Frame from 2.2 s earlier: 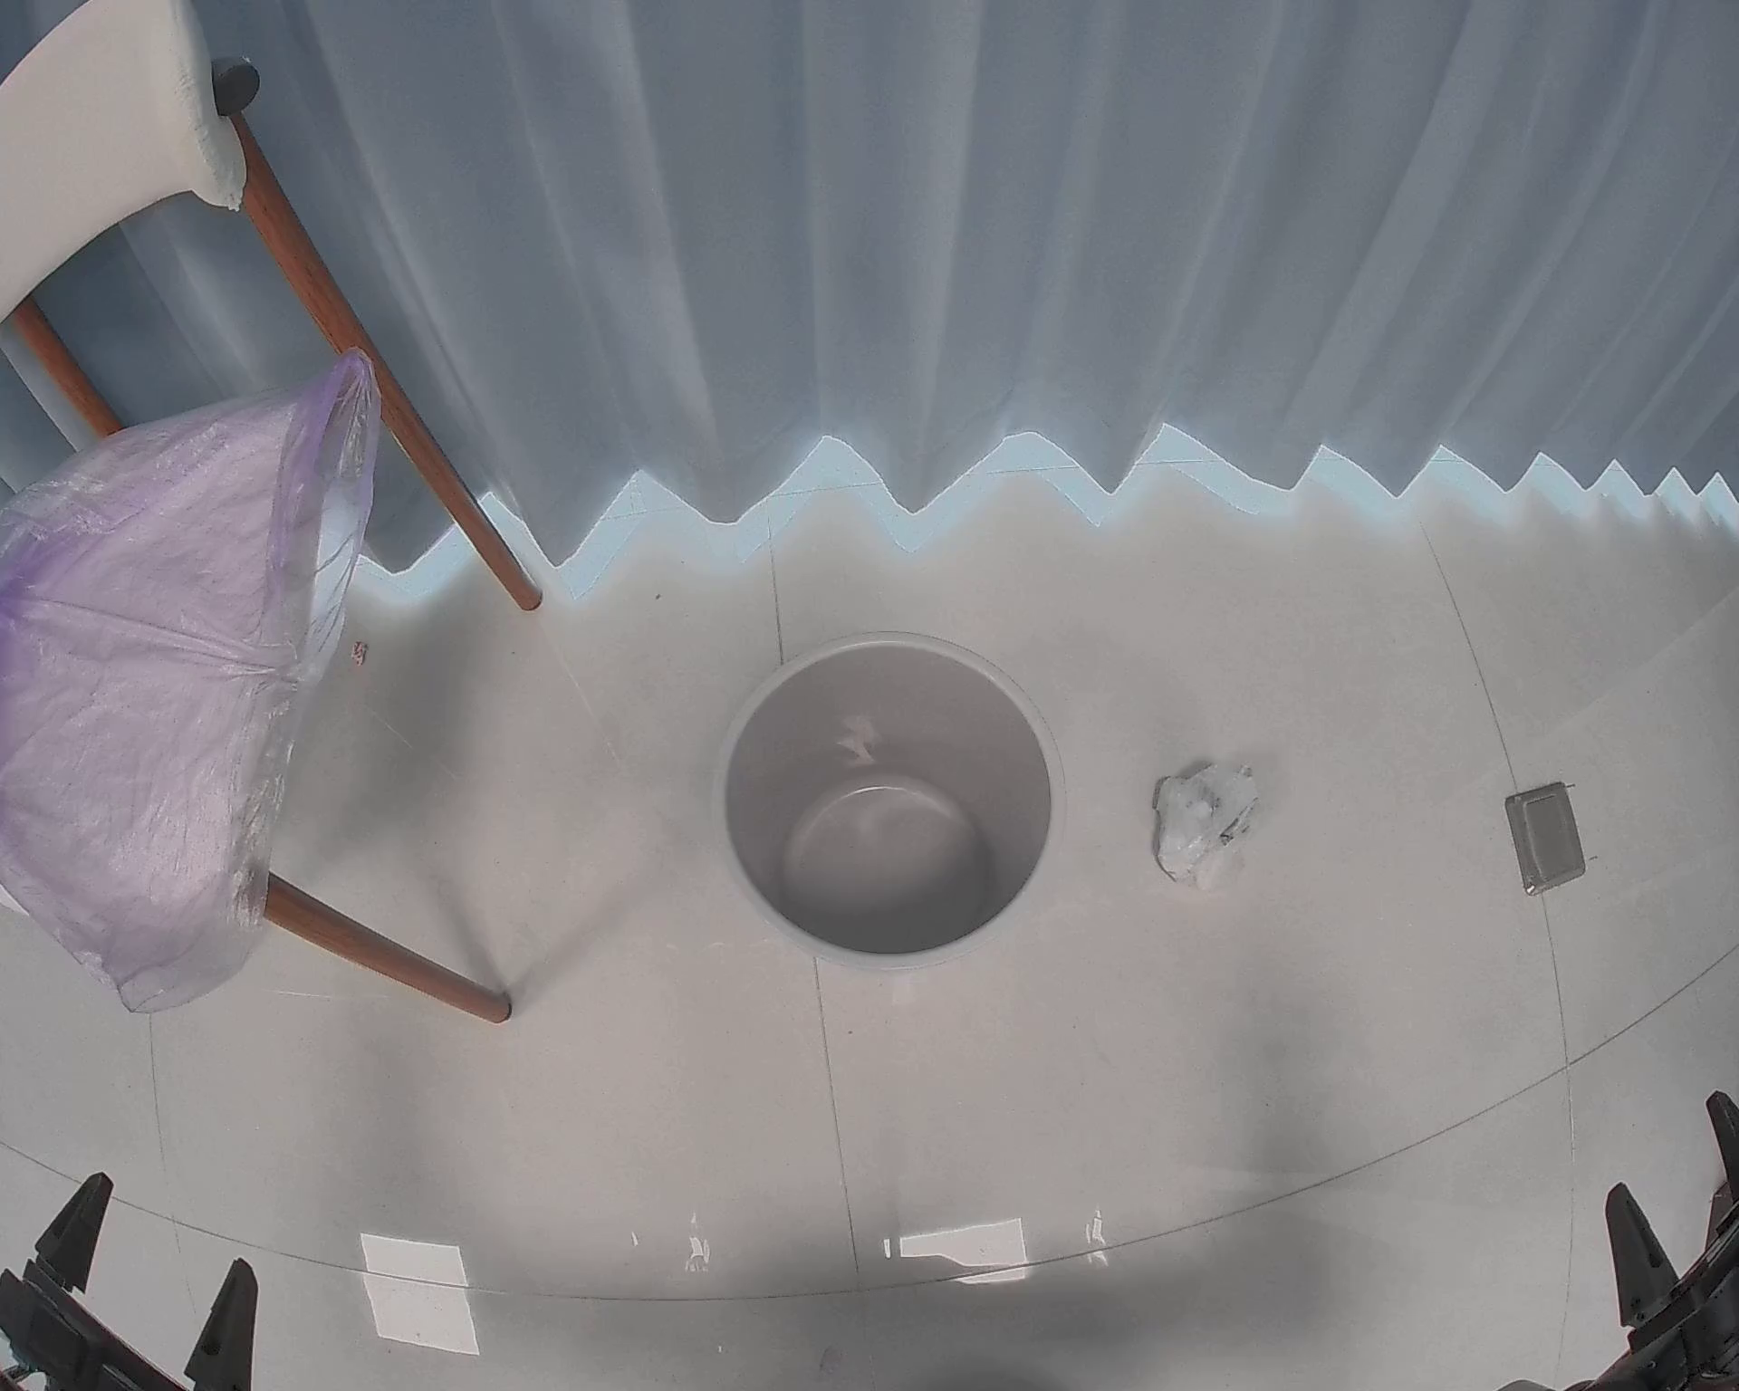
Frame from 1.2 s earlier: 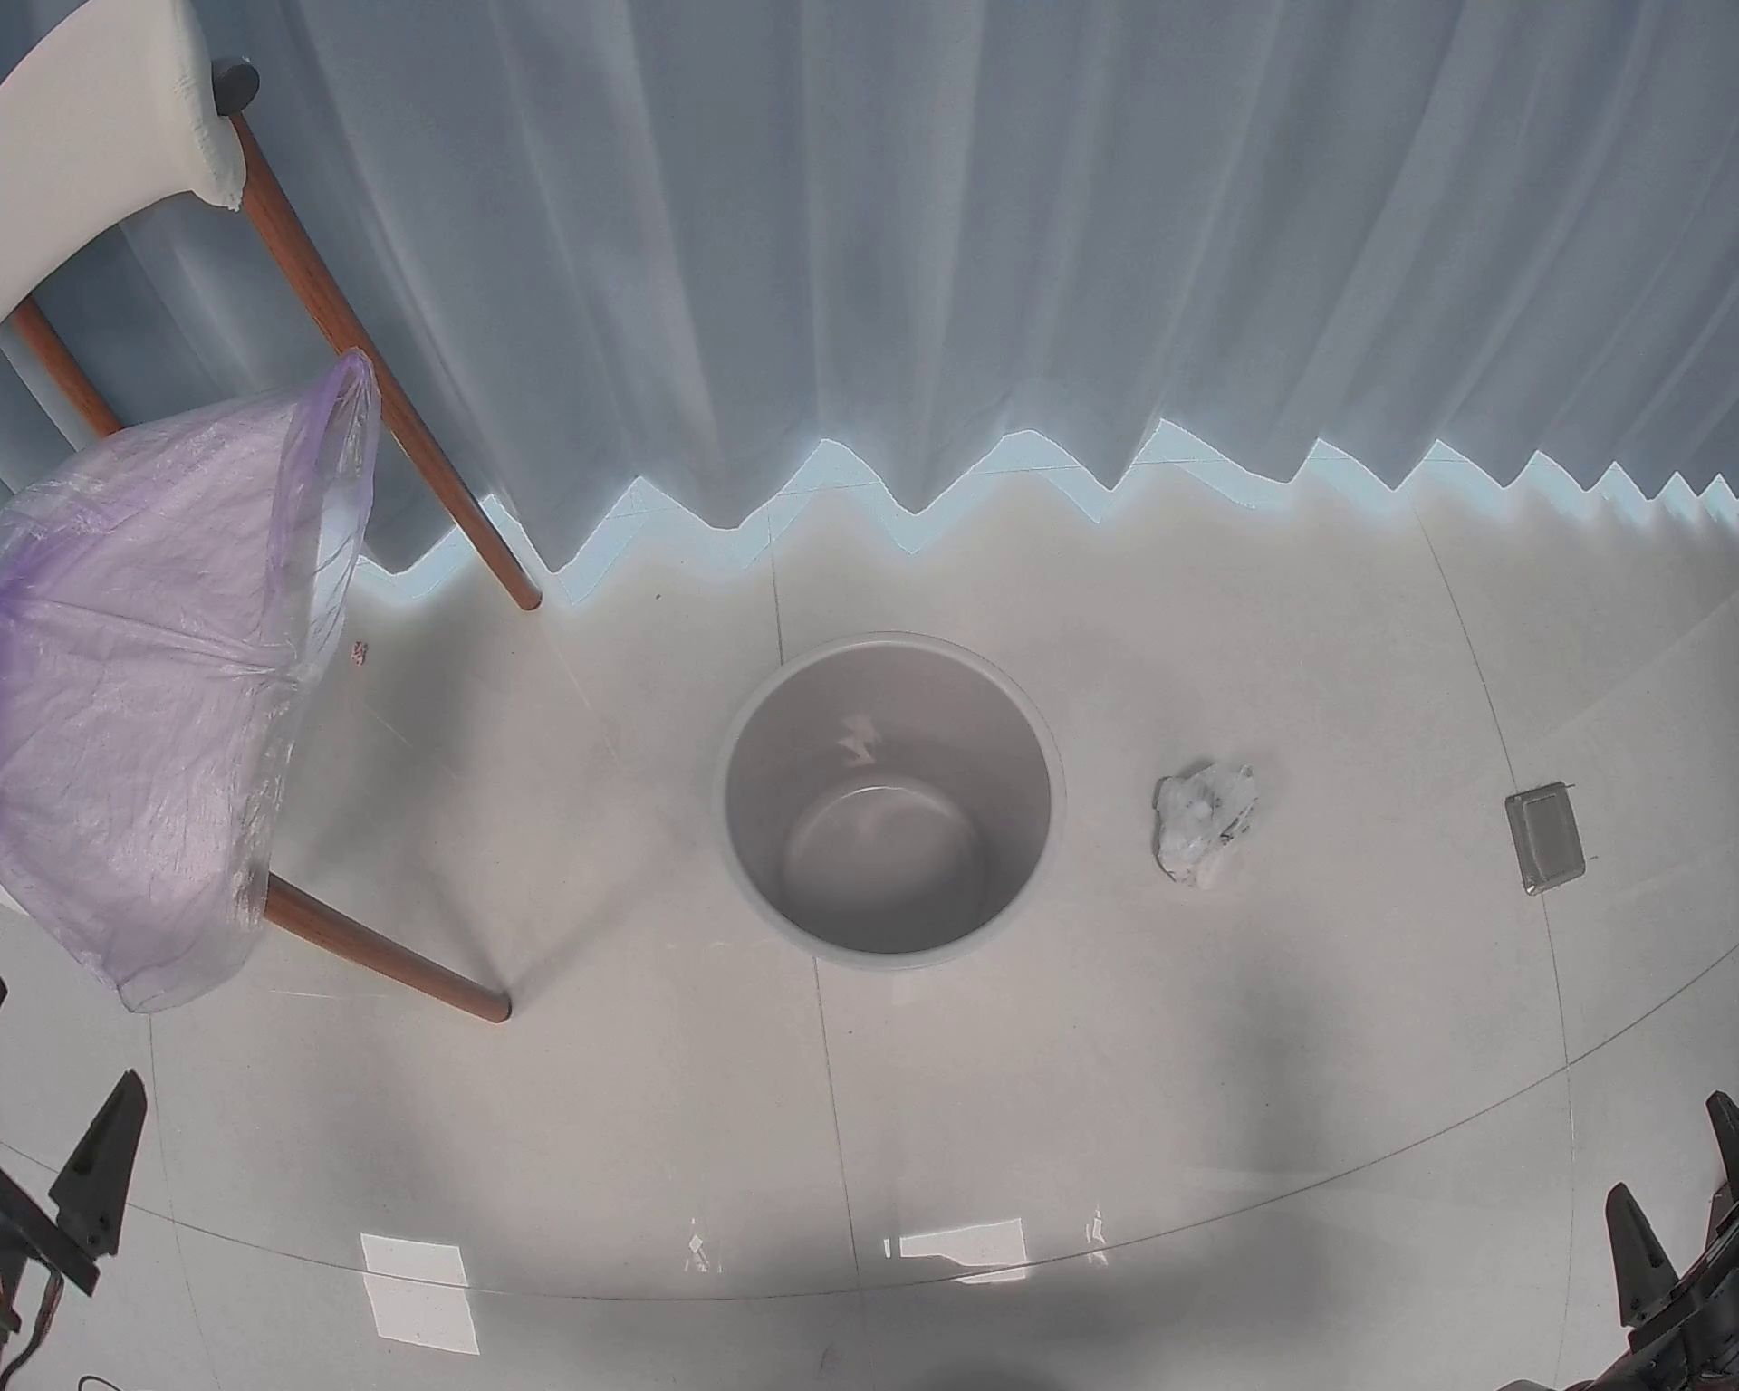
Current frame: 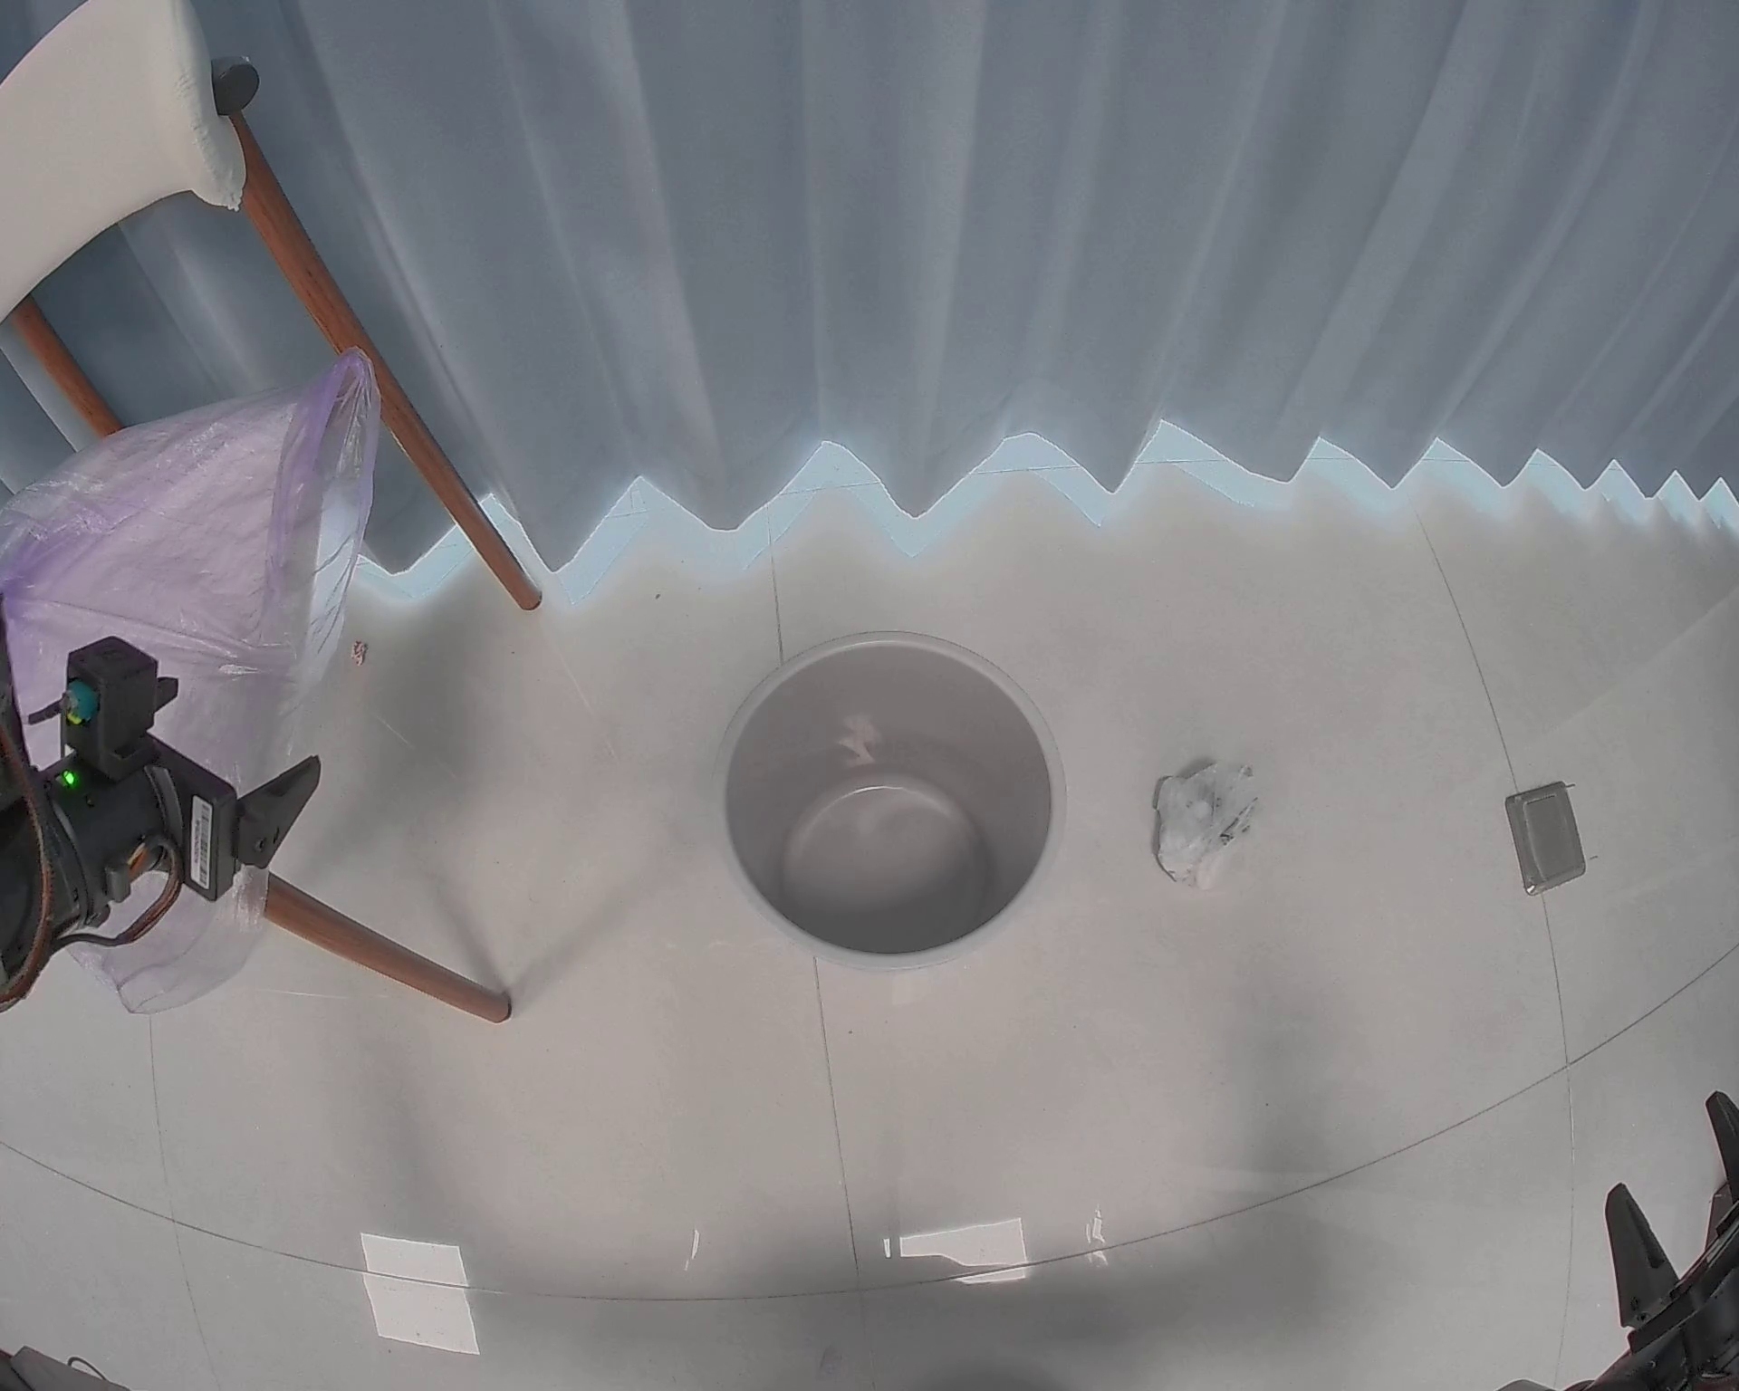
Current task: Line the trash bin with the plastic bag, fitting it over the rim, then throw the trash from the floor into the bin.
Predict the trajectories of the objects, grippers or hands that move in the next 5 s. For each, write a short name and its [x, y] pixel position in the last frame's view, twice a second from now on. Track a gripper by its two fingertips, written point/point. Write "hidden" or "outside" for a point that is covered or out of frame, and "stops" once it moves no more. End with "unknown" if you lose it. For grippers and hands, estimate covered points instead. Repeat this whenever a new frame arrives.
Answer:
translucent purple plastic bag: [158, 674] [158, 674] [157, 674] [153, 674] [151, 681] [180, 715] [269, 736] [421, 777] [584, 856] [703, 804] [799, 771]
robot's left gripper: [174, 686]/[307, 761] [227, 637]/[355, 721] [234, 579]/[355, 663] [273, 625]/[280, 630] [239, 596]/[246, 598] [259, 662]/[265, 661] [352, 619]/[357, 614] [552, 574]/[557, 568] [739, 493]/[745, 485] [719, 357]/[724, 349] [706, 563]/[713, 558]

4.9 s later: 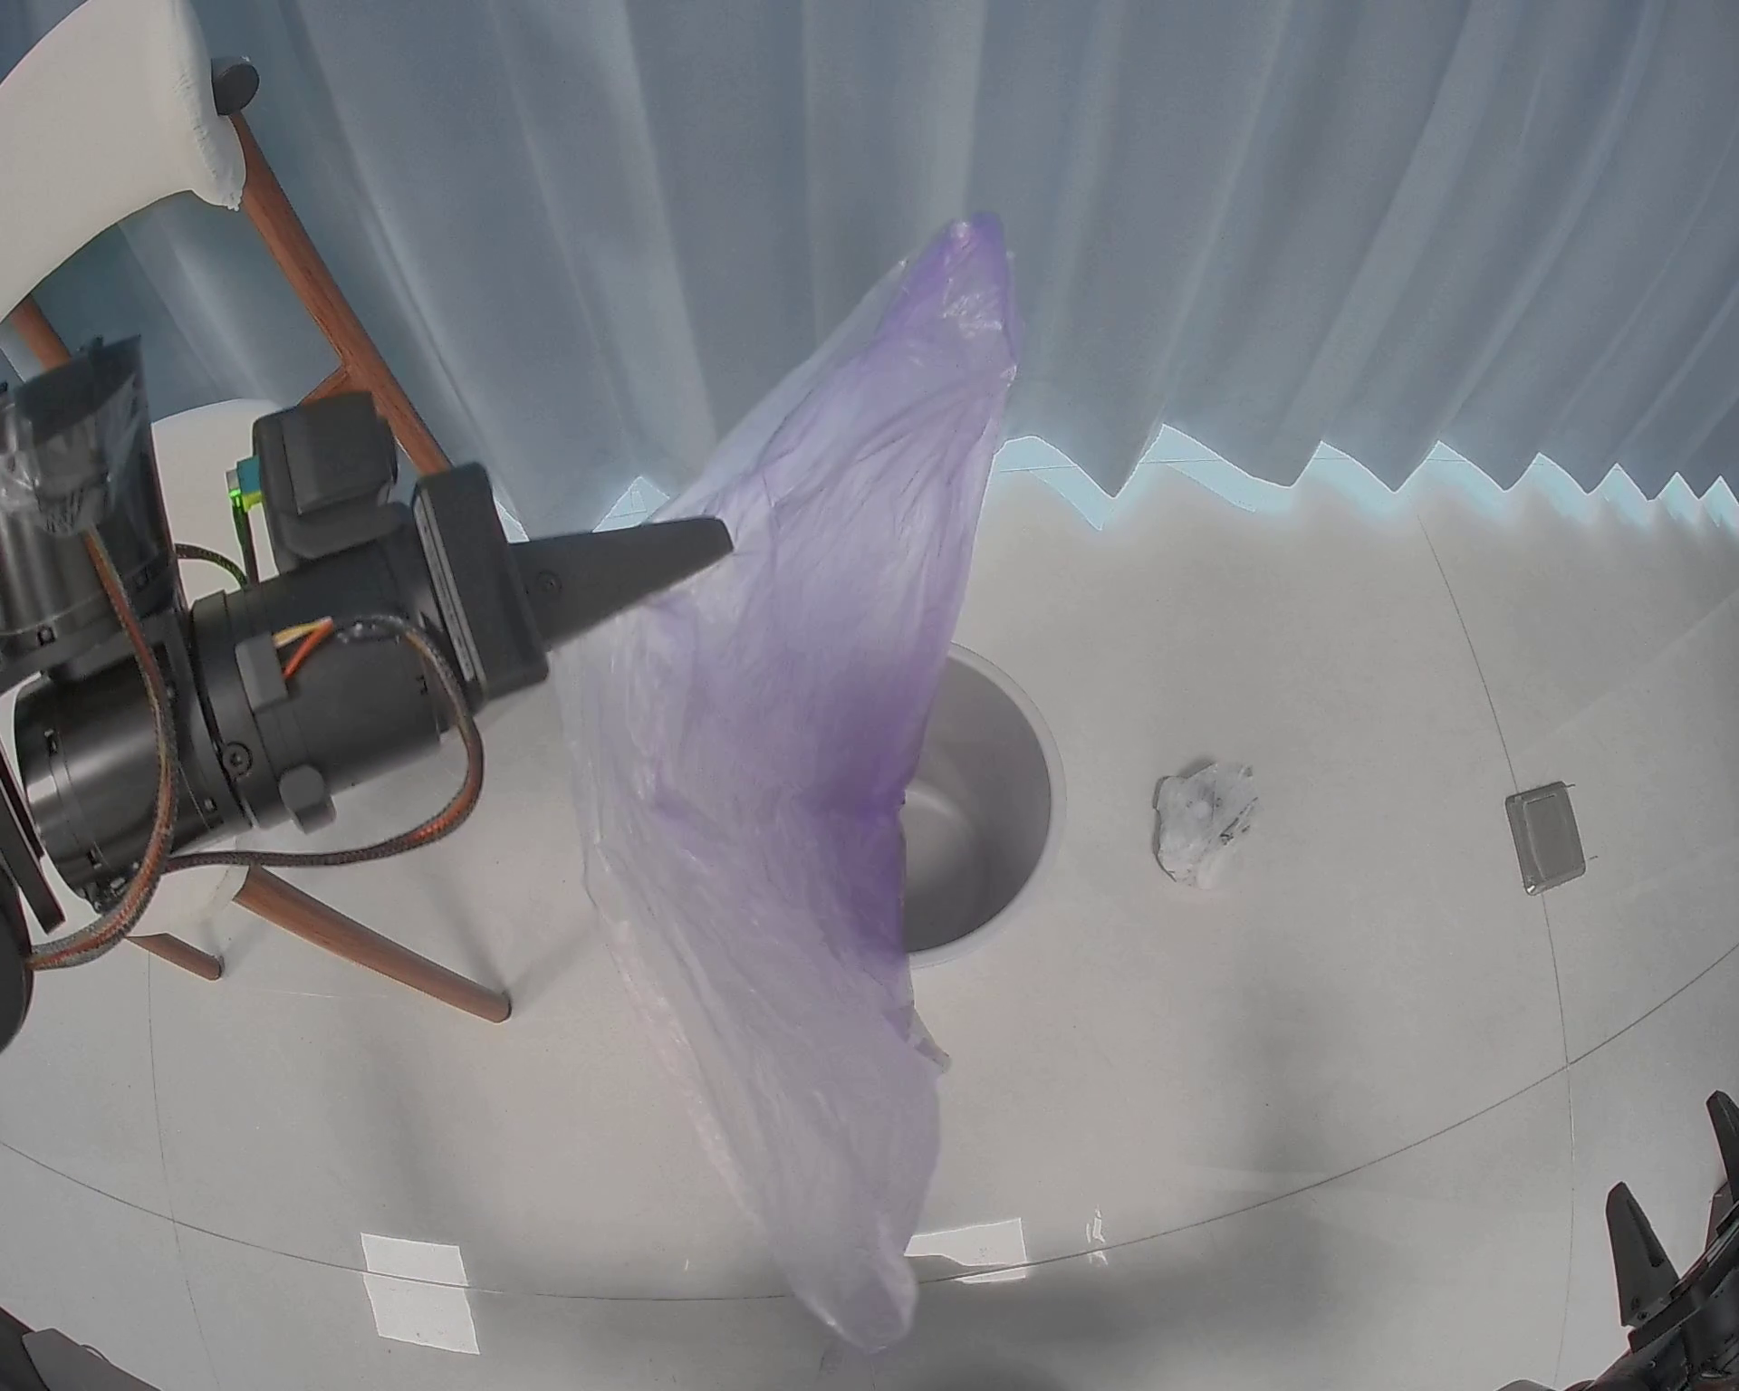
translucent purple plastic bag: [799, 763] [799, 800] [777, 861] [804, 892] [807, 914] [793, 937] [787, 955] [787, 962] [789, 959] [786, 941] [810, 881]
robot's left gripper: [705, 532]/[712, 528] [703, 623]/[710, 621] [735, 646]/[741, 645] [752, 652]/[759, 651] [765, 778]/[774, 781] [727, 808]/[735, 810] [727, 800]/[735, 803] [728, 813]/[736, 816] [747, 817]/[755, 821] [752, 834]/[760, 837] [759, 846]/[767, 850]
robot's right gripper: [1612, 1198]/[1705, 1110] [1612, 1198]/[1705, 1110] [1613, 1198]/[1704, 1110] [1613, 1198]/[1705, 1110] [1613, 1197]/[1705, 1109] [1618, 1146]/[1688, 1047] [1372, 1314]/[1449, 1195] [1210, 1387]/[1295, 1257] [1042, 1374]/[1103, 1288] [896, 1271]/[902, 1265] [823, 950]/[831, 945]

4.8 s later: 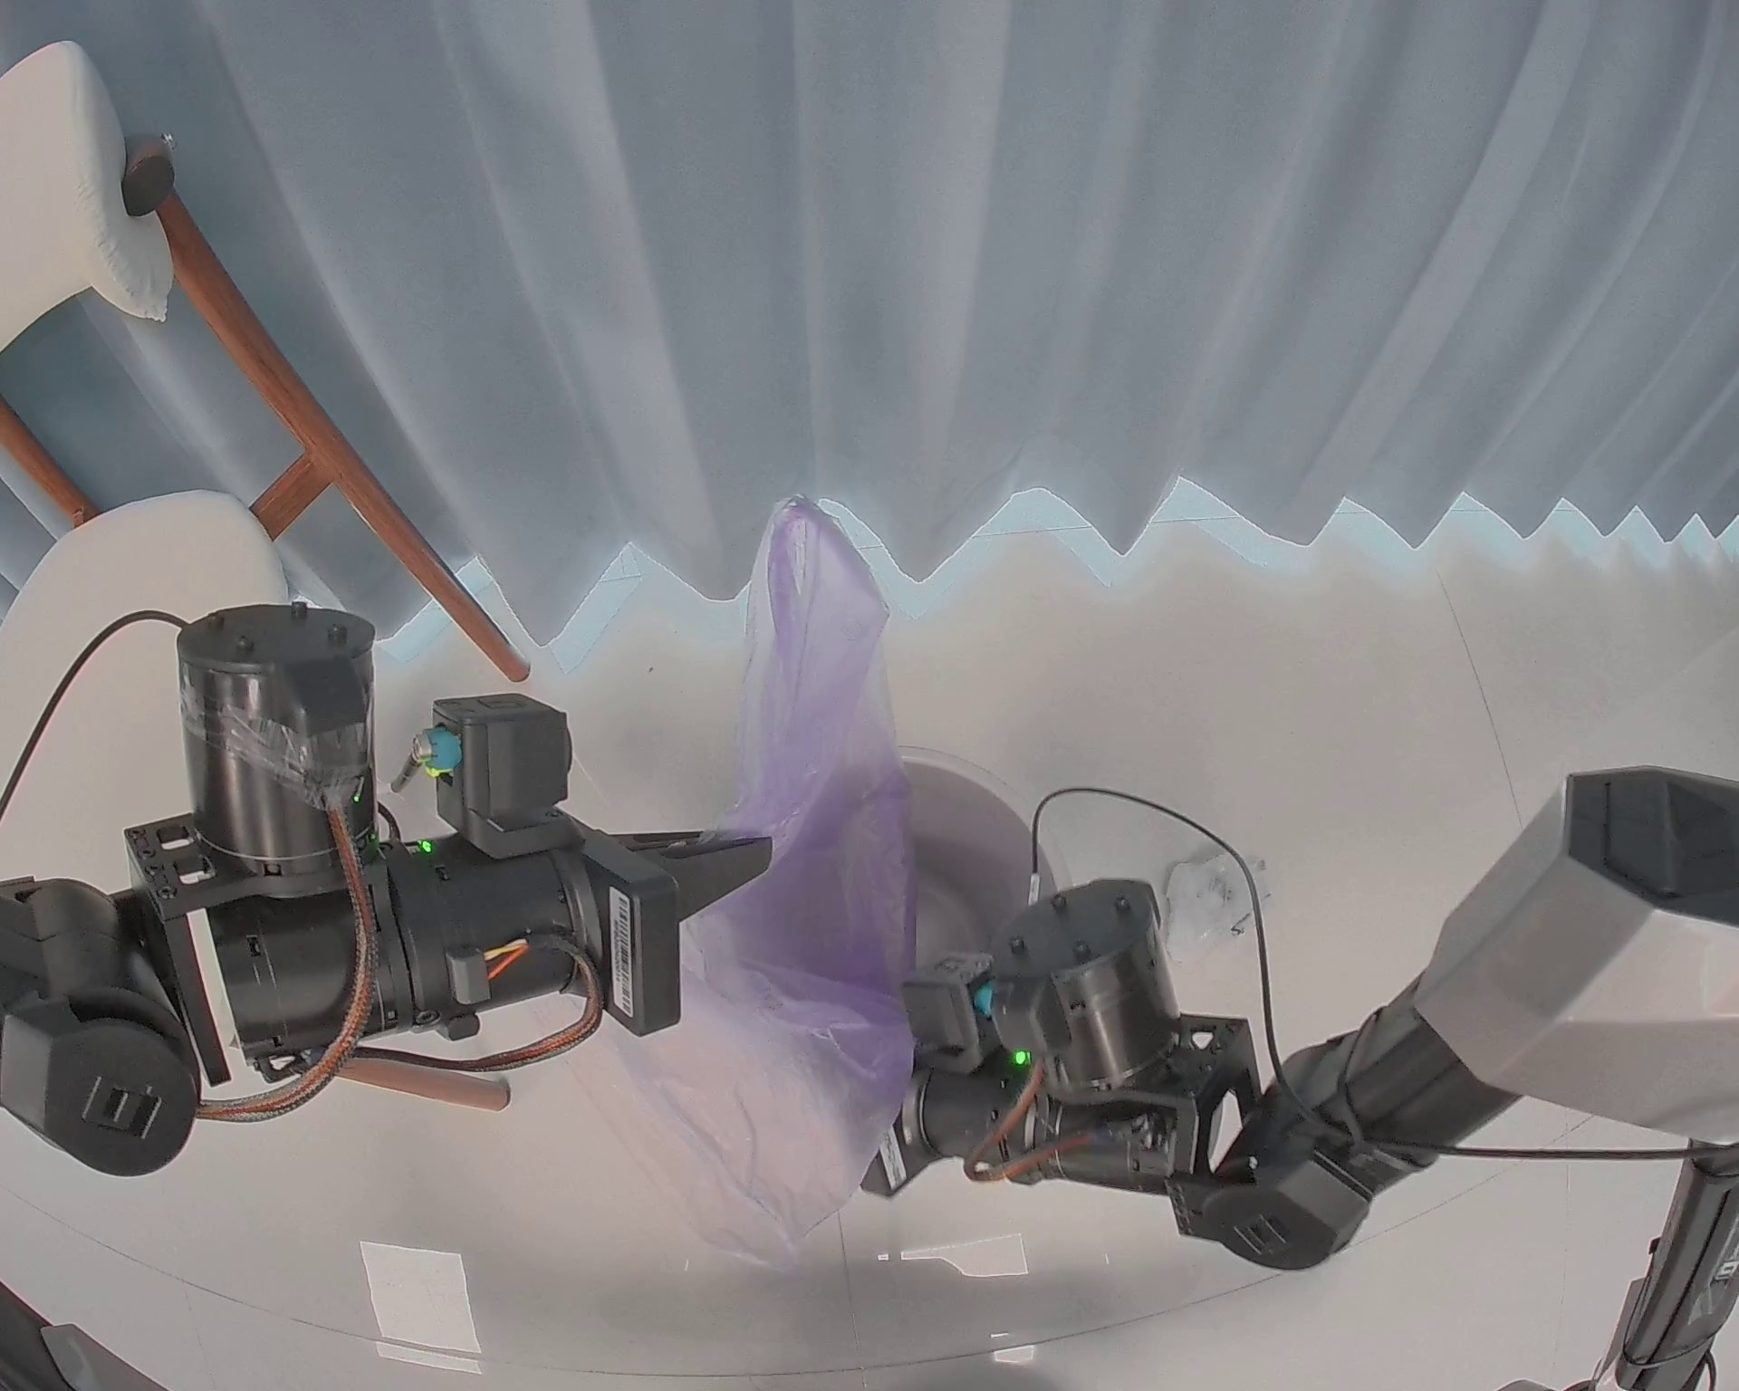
translucent purple plastic bag: [780, 918] [856, 826] [871, 881] [887, 936] [902, 992] [901, 1001] stops
robot's left gripper: [754, 840]/[761, 843] [763, 856]/[770, 860] [767, 913]/[774, 918] [774, 945]/[781, 950] [824, 1060]/[831, 1066] [820, 1108]/[826, 1115] [805, 1096]/[812, 1103] stops
robot's right gripper: [806, 1079]/[814, 1074] [853, 835]/[861, 832] [885, 1033]/[892, 1029] [1031, 1207]/[1037, 1201] [1195, 1019]/[1201, 1017] [1143, 818]/[1162, 817] [1095, 927]/[1214, 956] [1016, 806]/[1152, 864] [958, 833]/[1105, 884] [971, 882]/[1118, 924] [941, 885]/[1086, 926]

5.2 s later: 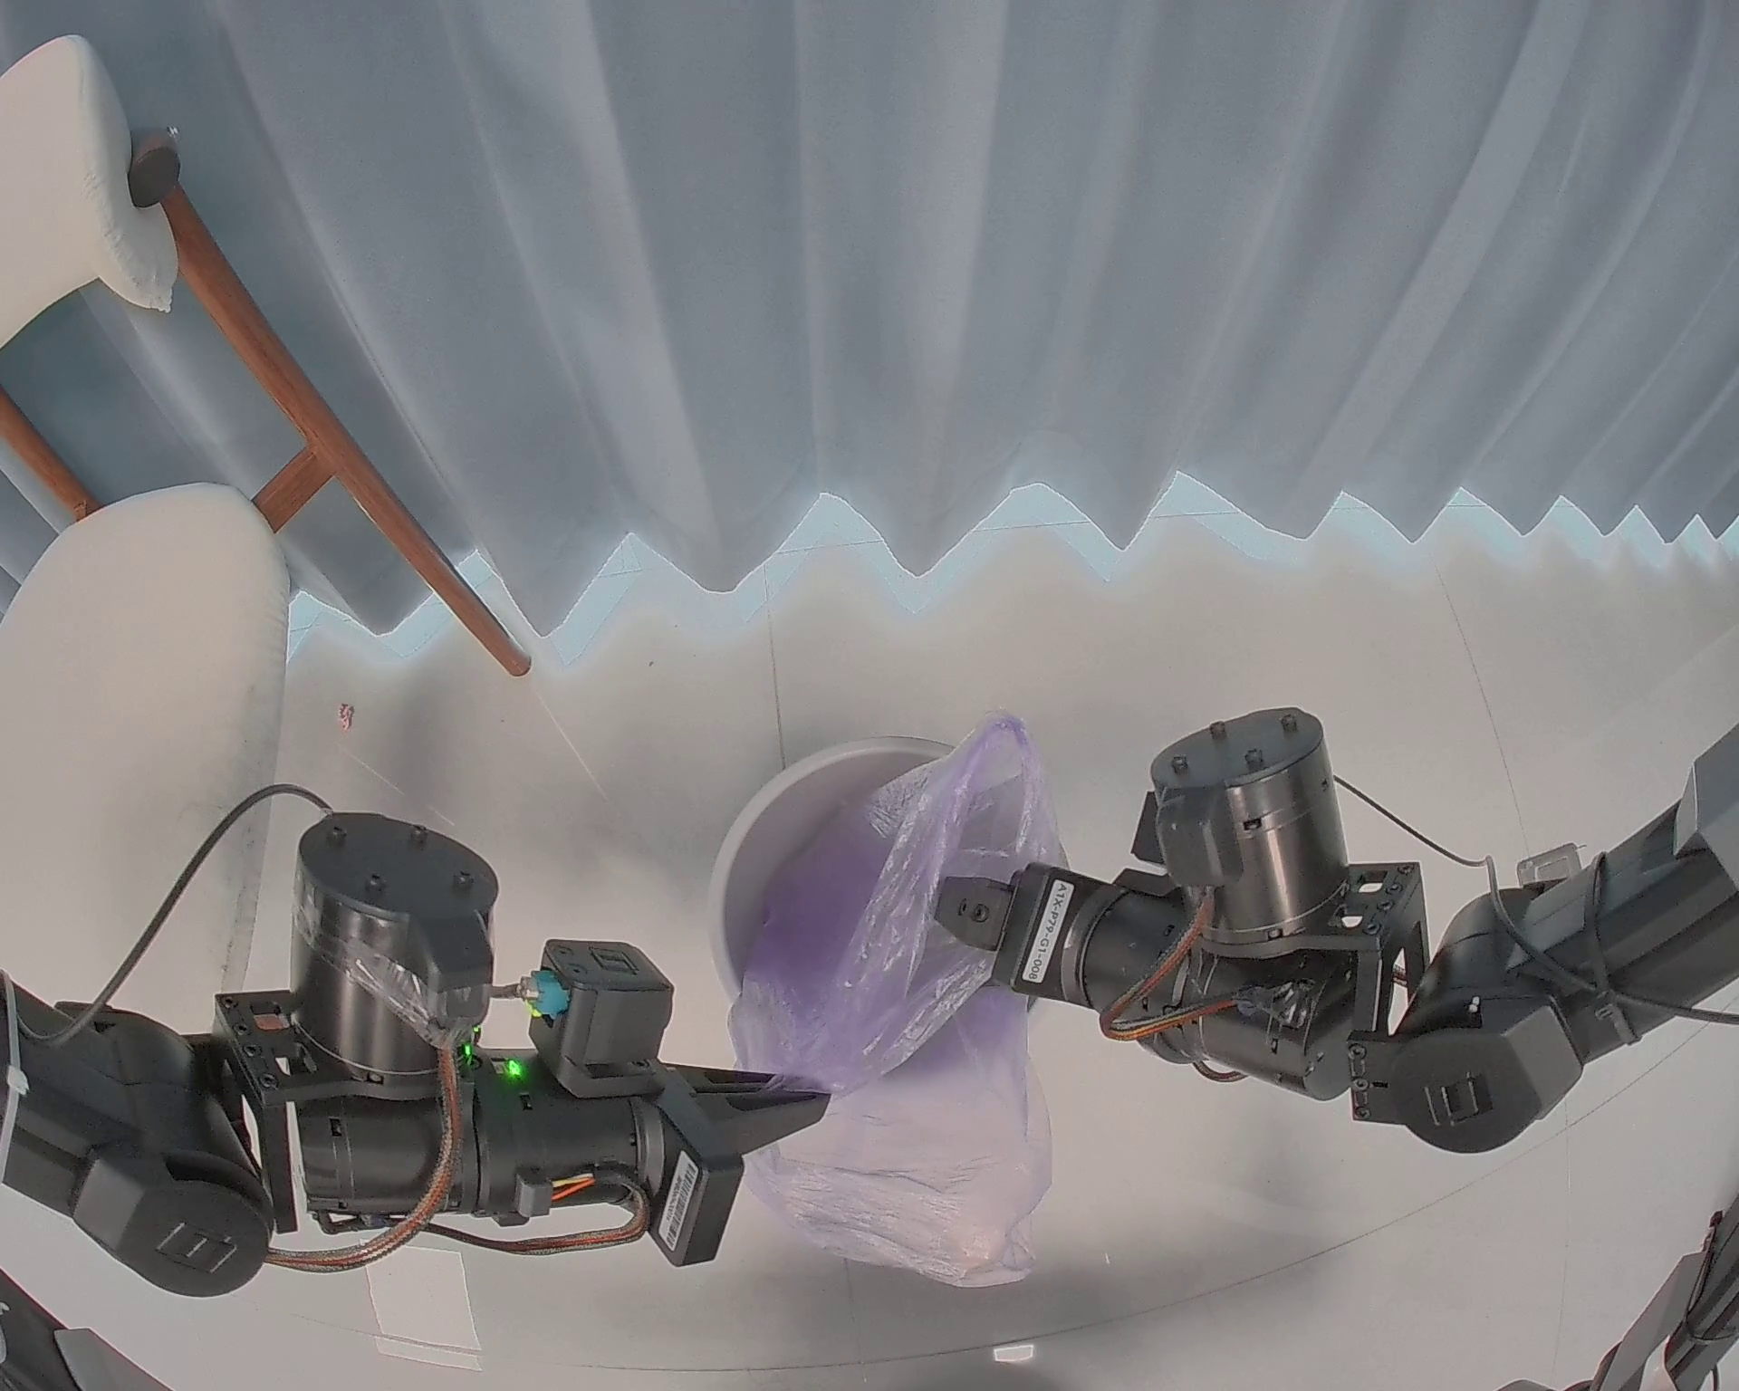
translucent purple plastic bag: [899, 1005] [921, 1002] [924, 1005] [945, 948] [927, 930] [914, 916] [916, 914] [918, 908] [927, 896] [925, 905] [917, 917]
robot's left gripper: [815, 1089]/[822, 1095] [846, 1062]/[853, 1068] [801, 1021]/[916, 1120] [740, 1017]/[874, 1129] [734, 1097]/[859, 1200] [708, 1077]/[836, 1143] [660, 1133]/[784, 1176] [742, 1123]/[763, 1127] [772, 1042]/[778, 1043] [725, 1062]/[731, 1062] [670, 929]/[676, 927]
robot's right gripper: [924, 901]/[1070, 938] [961, 930]/[970, 932] [987, 928]/[996, 930] [1056, 836]/[1063, 839] [1042, 749]/[1049, 752] [1042, 718]/[1048, 721] [1057, 706]/[1064, 710] [1068, 693]/[1075, 696] [1110, 698]/[1116, 701] [1142, 690]/[1148, 693] [1126, 688]/[1131, 688]

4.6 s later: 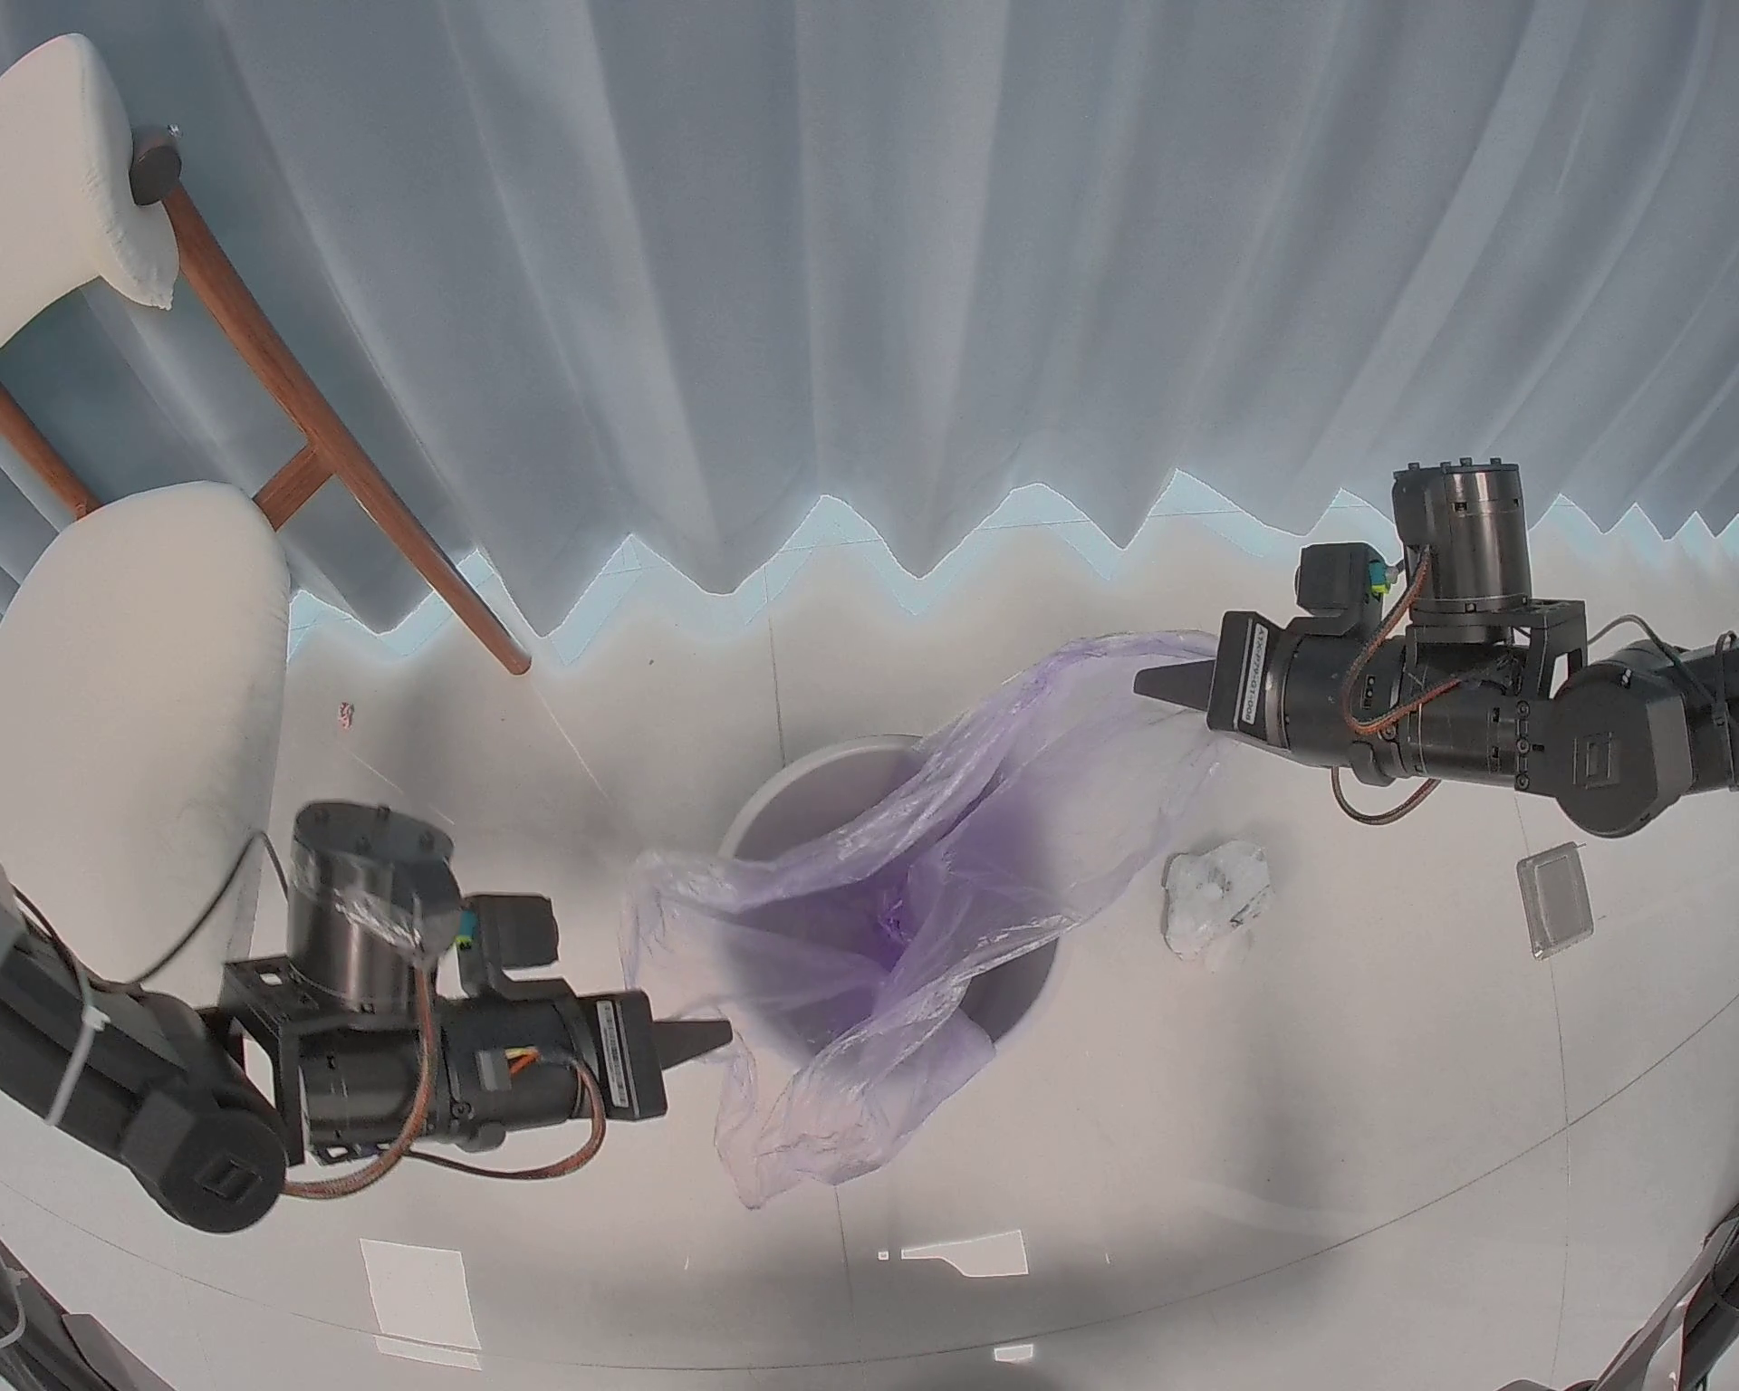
translucent purple plastic bag: [924, 907] [916, 920] [908, 932] [900, 970] [909, 1020] [957, 984] [928, 923] [906, 926] [891, 945] [899, 951] [954, 924]
robot's left gripper: [720, 1029]/[726, 1029] [671, 924]/[676, 922] [707, 950]/[713, 948] [742, 1005]/[748, 1003] [818, 1133]/[824, 1133] [841, 1031]/[847, 1029] [754, 933]/[760, 931] [709, 937]/[715, 935] [689, 1012]/[694, 1010] [696, 996]/[702, 994] [708, 951]/[713, 950]
robot's right gripper: [1141, 695]/[1147, 697] [1120, 696]/[1126, 697] [1120, 794]/[1126, 794] [1093, 864]/[1099, 864] [1051, 978]/[1057, 976] [1106, 863]/[1111, 863] [1091, 775]/[1097, 775] [1067, 783]/[1072, 783] [1061, 848]/[1067, 848] [1015, 820]/[1107, 832] [1120, 724]/[1202, 786]

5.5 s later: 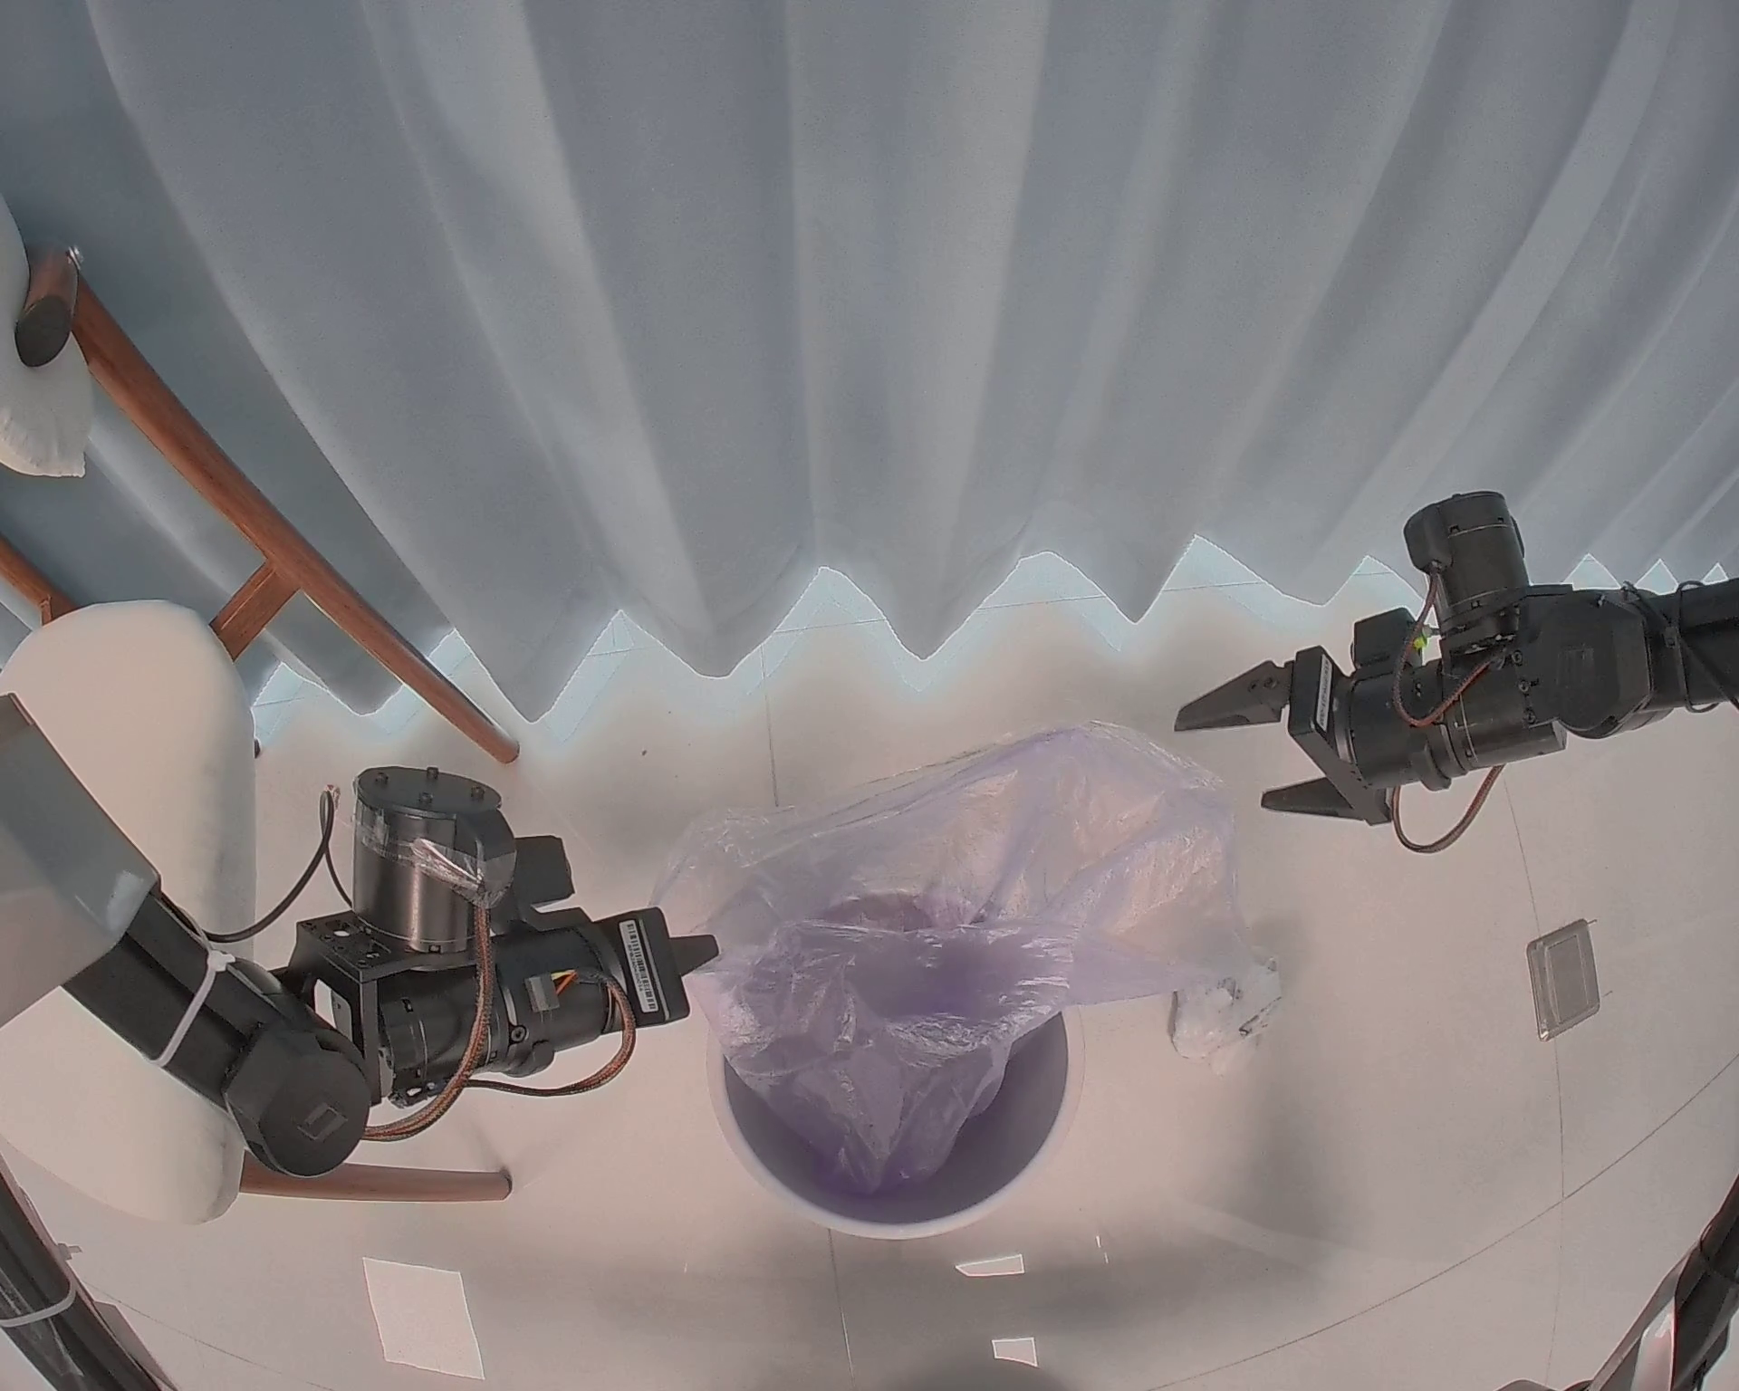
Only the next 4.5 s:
translucent purple plastic bag: [948, 921] [944, 921] [942, 921] [938, 923] [933, 933] [929, 948] stops
robot's left gripper: [706, 942]/[711, 941] [702, 931]/[708, 930] [704, 913]/[710, 912] [701, 920]/[707, 918] [647, 904]/[741, 879] [635, 822]/[765, 815] [619, 775]/[747, 780] [660, 803]/[781, 819] [706, 846]/[818, 865] [726, 885]/[731, 886]
robot's right gripper: [1181, 736]/[1265, 811] [1171, 927]/[1284, 1008] [1079, 916]/[1192, 1028] [1071, 992]/[1100, 1018] [1063, 1012]/[1069, 1017] [1083, 1061]/[1091, 1065] [1093, 1064]/[1100, 1063] [1049, 1056]/[1056, 1054] [1053, 1059]/[1060, 1057] [1072, 1050]/[1078, 1048]

